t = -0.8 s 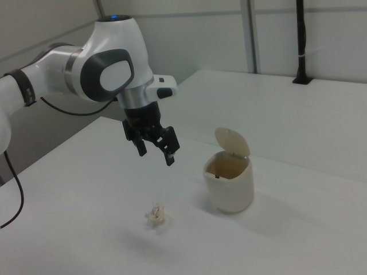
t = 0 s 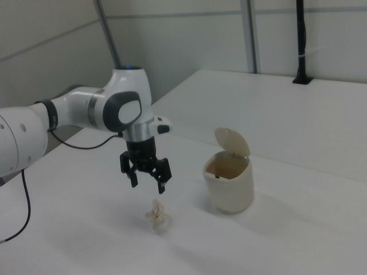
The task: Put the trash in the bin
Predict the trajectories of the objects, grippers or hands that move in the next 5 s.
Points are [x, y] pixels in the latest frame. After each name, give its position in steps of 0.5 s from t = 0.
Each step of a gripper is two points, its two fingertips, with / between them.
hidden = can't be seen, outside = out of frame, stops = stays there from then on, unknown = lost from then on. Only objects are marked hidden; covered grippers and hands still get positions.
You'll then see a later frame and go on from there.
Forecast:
crumpled white paper: [156, 214] [156, 214] [158, 204] [161, 192] hidden hidden hidden hidden hidden hidden hidden
gripper: [162, 192]/[138, 187] [165, 210]/[141, 207] [165, 215]/[152, 213] [168, 198]/[162, 197] [187, 164]/[180, 162] [222, 149]/[214, 147] [232, 150]/[215, 148] [209, 161]/[187, 154] [173, 167]/[150, 159] [157, 161]/[134, 153] [167, 159]/[144, 151]

